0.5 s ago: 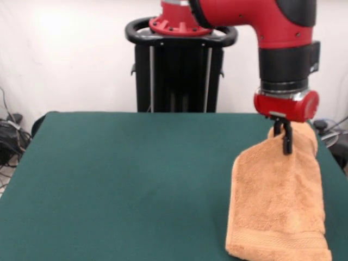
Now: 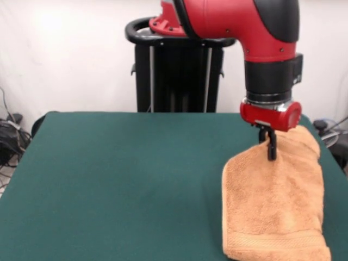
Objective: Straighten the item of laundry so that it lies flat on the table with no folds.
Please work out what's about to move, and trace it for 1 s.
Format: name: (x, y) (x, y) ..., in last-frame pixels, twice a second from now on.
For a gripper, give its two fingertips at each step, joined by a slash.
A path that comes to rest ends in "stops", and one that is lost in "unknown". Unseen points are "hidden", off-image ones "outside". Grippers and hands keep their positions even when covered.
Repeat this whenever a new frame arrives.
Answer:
orange towel: (275, 199) (268, 197) (246, 189)
gripper: (270, 157)/(270, 157) (253, 157)/(253, 157) (226, 154)/(226, 154)

